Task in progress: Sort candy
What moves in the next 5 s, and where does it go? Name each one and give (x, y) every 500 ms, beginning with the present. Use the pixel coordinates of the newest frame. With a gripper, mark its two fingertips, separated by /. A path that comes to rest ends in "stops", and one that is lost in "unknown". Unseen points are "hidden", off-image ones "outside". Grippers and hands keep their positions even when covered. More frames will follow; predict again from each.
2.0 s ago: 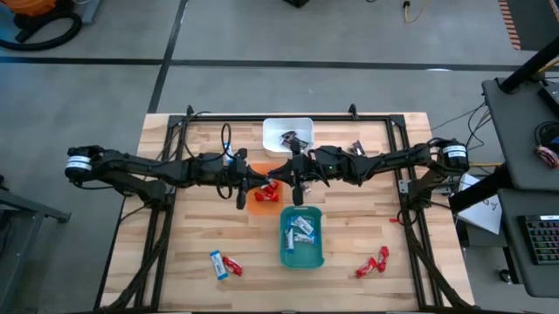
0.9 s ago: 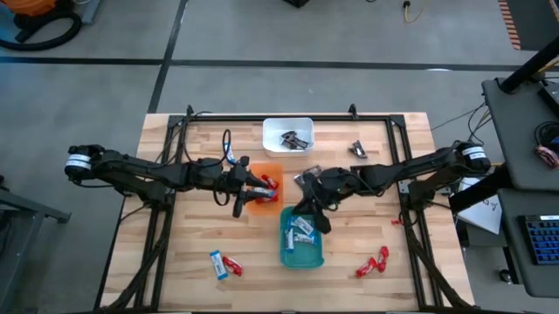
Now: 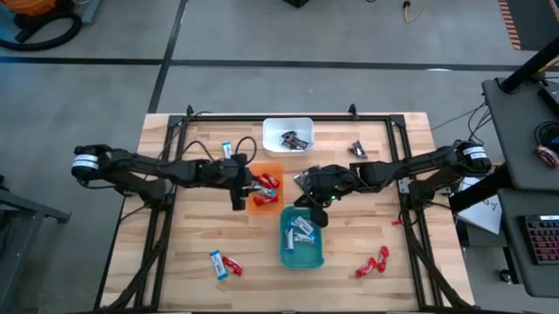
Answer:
blue and white candy bar: (265, 189) (265, 189) (265, 189) (266, 190) hidden hidden hidden (279, 200) (293, 213) (306, 226) (310, 241)
robot's left gripper: (260, 181)/(260, 189) (263, 185)/(262, 191) (267, 184)/(266, 193) (266, 186)/(265, 194) (266, 189)/(265, 194) (265, 190)/(265, 191) (267, 184)/(267, 184) (285, 206)/(285, 207) (298, 222)/(298, 222) (302, 224)/(302, 226) (298, 220)/(295, 227)
robot's right gripper: (295, 204)/(295, 204) (295, 201)/(295, 201) (298, 202)/(298, 201) (298, 202)/(298, 202) (298, 202)/(298, 202) (298, 202)/(298, 202) (299, 201)/(299, 201) (306, 203)/(306, 203) (315, 211)/(315, 211) (317, 208)/(317, 208) (318, 200)/(318, 200)

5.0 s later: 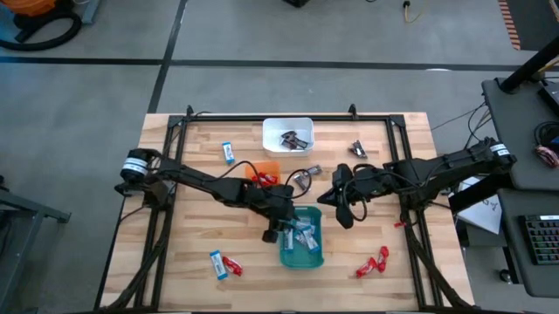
dark brown candy bar: (358, 147) (358, 147) hidden (358, 147) (359, 147) (360, 147) (361, 142) (336, 125) (305, 118) (292, 129) (280, 140)
robot's left gripper: (298, 220)/(295, 227) (277, 208)/(275, 215) (255, 192)/(255, 198) (246, 181)/(247, 187) (245, 180)/(246, 186) (245, 180)/(246, 186) (245, 180)/(246, 187) (248, 183)/(249, 189) (248, 183)/(249, 189) (246, 184)/(247, 189) (245, 179)/(247, 185)
robot's right gripper: (318, 200)/(318, 200) (333, 172)/(333, 172) (349, 146)/(349, 146) (353, 142)/(357, 140) (355, 146)/(363, 143) (356, 146)/(360, 144) (356, 140)/(357, 139) (334, 118)/(335, 118) (298, 117)/(299, 116) (292, 127)/(292, 126) (291, 129)/(295, 124)

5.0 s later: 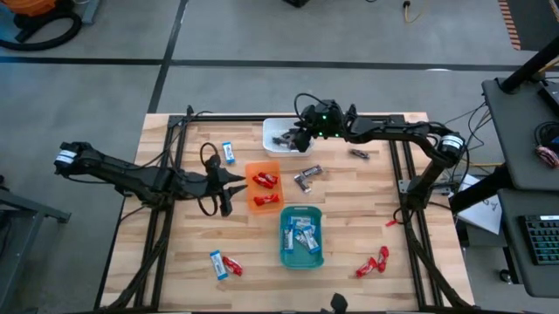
blue and white candy bar: (228, 153) (228, 153) hidden hidden (228, 154) (229, 154) hidden (233, 151) (246, 159) (263, 179) (273, 182)
robot's left gripper: (245, 179)/(247, 185) (243, 164)/(245, 167) (239, 151)/(239, 151) (225, 137)/(225, 137) (225, 148)/(227, 148) (222, 151)/(231, 154) (225, 153)/(228, 154) (227, 149)/(228, 150) (247, 159)/(248, 160) (264, 183)/(264, 184) (276, 184)/(276, 185)
robot's right gripper: (291, 129)/(295, 124) (303, 147)/(307, 141) (303, 167)/(307, 161) (308, 169)/(312, 163) (309, 168)/(312, 162) (308, 168)/(311, 163) (308, 168)/(311, 163) (305, 168)/(308, 161) (284, 172)/(285, 165) (280, 177)/(280, 168) (279, 179)/(280, 166)

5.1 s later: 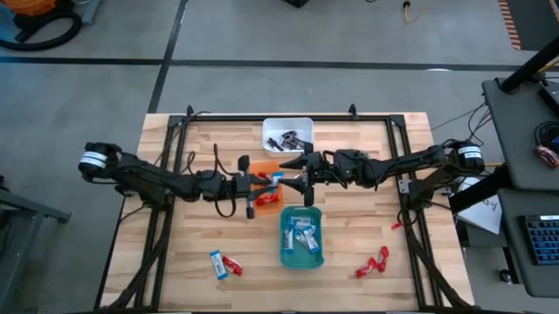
blue and white candy bar: (274, 182) (276, 182) (278, 182) (286, 188) (292, 209) (294, 224) (295, 228) stops
robot's left gripper: (277, 184)/(277, 185) (281, 184)/(282, 185) (281, 181)/(281, 183) (280, 187)/(281, 197) (270, 189)/(271, 199) (263, 185)/(263, 195) (263, 187)/(264, 197) (263, 188)/(264, 198) (263, 188)/(263, 198) (267, 184)/(267, 195) (268, 183)/(268, 194)
robot's right gripper: (279, 179)/(280, 166) (279, 181)/(280, 172) (280, 177)/(280, 176) (283, 183)/(283, 182) (297, 207)/(297, 206) (299, 224)/(299, 223) (298, 225)/(298, 218) (304, 228)/(305, 221) (331, 246)/(330, 239) (358, 274)/(358, 265) (365, 280)/(365, 273)

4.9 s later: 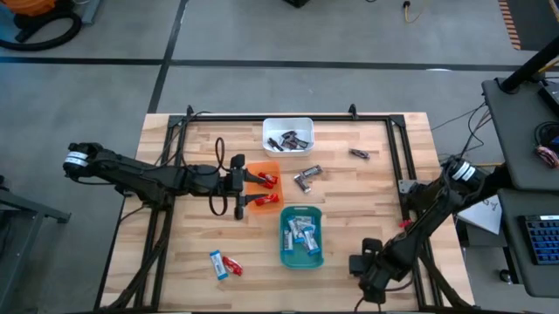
red wrapped candy: hidden hidden hidden hidden hidden hidden (331, 215) (311, 203) (285, 188) (271, 183) (267, 187)
robot's left gripper: (268, 183)/(268, 194) (268, 183)/(268, 194) (270, 186)/(270, 196) (273, 187)/(273, 198) (273, 187)/(273, 198) (273, 187)/(273, 198) (266, 189)/(266, 199) (259, 190)/(259, 200) (256, 191)/(257, 201) (242, 179)/(244, 189) (243, 176)/(245, 185)
robot's right gripper: (365, 281)/(365, 273) (366, 277)/(366, 270) (370, 273)/(370, 264) (373, 267)/(374, 259) (368, 266)/(369, 261) (365, 263)/(365, 262) (342, 231)/(343, 231) (310, 202)/(310, 202) (279, 191)/(279, 190) (270, 185)/(270, 184) (266, 189)/(267, 186)

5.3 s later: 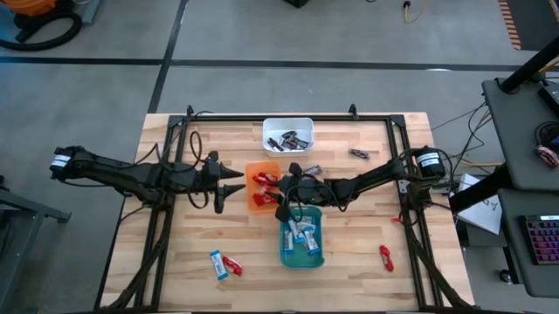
robot's right gripper: (265, 190)/(268, 184) (286, 184)/(289, 177) (318, 168)/(319, 165) (315, 164)/(315, 164) (311, 169)/(312, 168) (326, 173)/(326, 172) (332, 177)/(332, 176) (331, 179)/(333, 170) (323, 180)/(324, 168) (321, 179)/(321, 169) (322, 178)/(322, 174)

